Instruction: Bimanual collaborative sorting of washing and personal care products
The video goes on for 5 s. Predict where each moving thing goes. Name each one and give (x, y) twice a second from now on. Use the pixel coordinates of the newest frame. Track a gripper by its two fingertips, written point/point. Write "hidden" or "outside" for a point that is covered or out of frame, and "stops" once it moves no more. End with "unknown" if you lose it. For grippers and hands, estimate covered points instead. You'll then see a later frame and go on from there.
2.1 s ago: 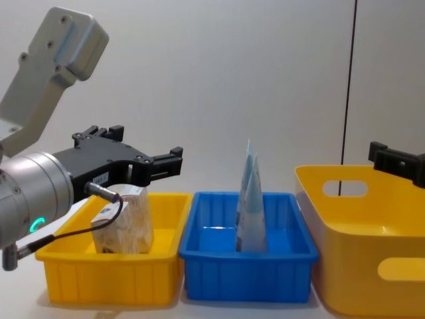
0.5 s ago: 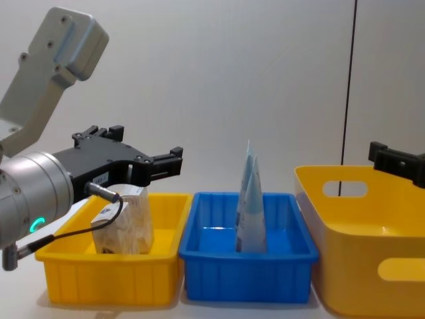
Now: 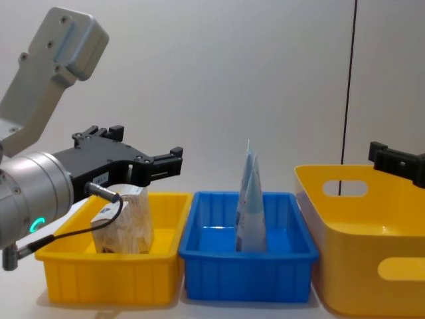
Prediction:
white leaf-patterned box: (117, 242) (117, 242) (117, 242) (117, 242) (117, 242) (117, 242) (117, 242) (117, 242) (116, 242) (113, 240) (113, 233)
left gripper: (117, 132)/(177, 155) (111, 150)/(170, 169) (97, 175)/(156, 188) (89, 187)/(149, 196) (86, 199)/(145, 207) (83, 207)/(141, 215) (82, 216)/(137, 223) (82, 219)/(133, 225) (86, 219)/(129, 224) (96, 220)/(121, 223) (98, 213)/(120, 215)

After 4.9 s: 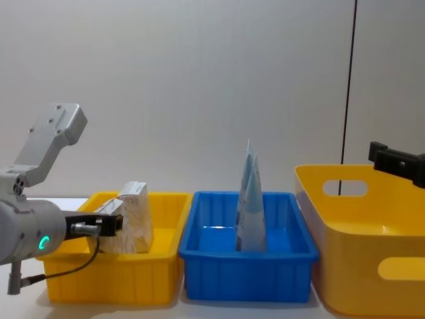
white leaf-patterned box: (112, 240) (117, 204) (123, 169) (133, 135) (166, 125) (203, 128) (238, 142) (251, 154) (255, 156) stops
left gripper: (97, 220)/(119, 223) (101, 183)/(123, 186) (106, 145)/(127, 150) (114, 110)/(135, 116) (143, 94)/(165, 102) (179, 93)/(199, 103) (216, 100)/(233, 113) (233, 109)/(246, 124) (237, 111)/(249, 126) stops
right gripper: (377, 152)/(424, 141) (377, 152)/(424, 141) (377, 152)/(424, 141) (377, 152)/(424, 141) (377, 152)/(424, 141) (377, 152)/(424, 141) (377, 152)/(424, 141) (377, 152)/(424, 141) (376, 152)/(424, 141) (371, 152)/(424, 140) (349, 152)/(403, 139)

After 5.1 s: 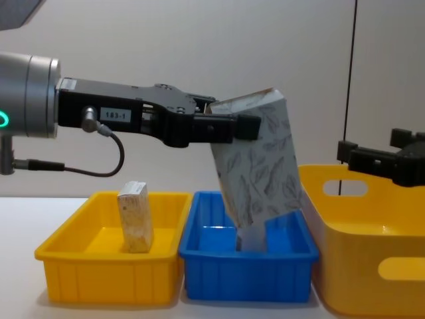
white leaf-patterned box: (256, 158) (262, 158) (271, 158) (274, 158) (274, 158) (274, 158) (274, 158) (271, 159) (268, 160) (269, 165) (285, 171)
left gripper: (238, 112)/(250, 128) (244, 113)/(255, 128) (254, 112)/(264, 128) (256, 112)/(267, 128) (257, 112)/(267, 128) (257, 112)/(267, 128) (257, 112)/(268, 128) (257, 112)/(267, 129) (256, 112)/(267, 130) (254, 106)/(272, 135) (244, 101)/(268, 135)
right gripper: (345, 152)/(399, 138) (341, 171)/(381, 146) (369, 210)/(385, 169) (357, 185)/(371, 147) (327, 187)/(343, 146) (297, 190)/(315, 144) (269, 192)/(288, 145) (261, 189)/(275, 154) (254, 185)/(261, 163) (256, 187)/(262, 166) (273, 192)/(279, 173)

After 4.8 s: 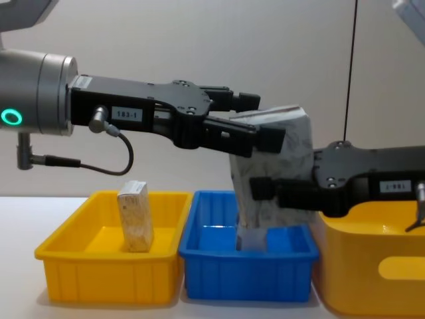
white leaf-patterned box: (273, 167) (303, 177) (333, 167) (363, 156) (390, 150) (413, 151) (419, 155) (406, 152) (395, 179) (402, 225) (411, 241)
left gripper: (250, 102)/(273, 140) (234, 99)/(260, 128) (214, 94)/(246, 118) (194, 89)/(231, 108) (181, 86)/(221, 102) stops
right gripper: (260, 189)/(266, 169) (292, 197)/(299, 178) (319, 183)/(330, 169) (346, 170)/(362, 160) (371, 162)/(391, 155) (394, 162)/(417, 158) (400, 167)/(423, 165) (387, 164)/(411, 162) (374, 160)/(410, 157) (361, 159)/(418, 156) (354, 159)/(421, 156)

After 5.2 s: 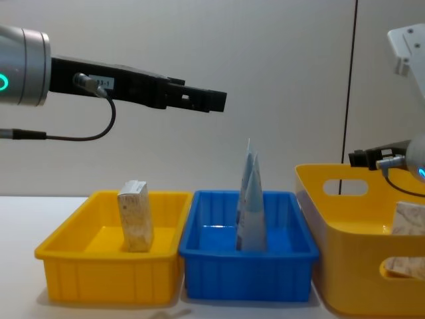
right gripper: (354, 159)/(421, 156) (354, 159)/(421, 156) (353, 158)/(420, 154) (354, 150)/(416, 141) (351, 140)/(408, 125) (333, 147)/(388, 130) (302, 163)/(357, 145) (275, 174)/(327, 154) (256, 181)/(305, 160) (239, 187)/(290, 168) (229, 191)/(283, 175)

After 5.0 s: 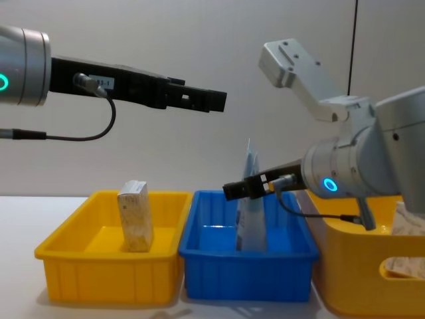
light blue and white tube: (253, 218) (253, 218) (253, 218) (247, 216) (249, 209) (259, 179) (285, 132) (327, 91) (364, 68) (371, 132) (371, 210)
right gripper: (229, 191)/(283, 175) (225, 192)/(279, 177) (232, 189)/(263, 180) (240, 186)/(253, 183) (245, 178)/(255, 176) (260, 144)/(270, 142) (295, 93)/(304, 91) (342, 50)/(351, 49) (383, 25)/(392, 25) (385, 68)/(406, 67) (381, 109)/(420, 107)

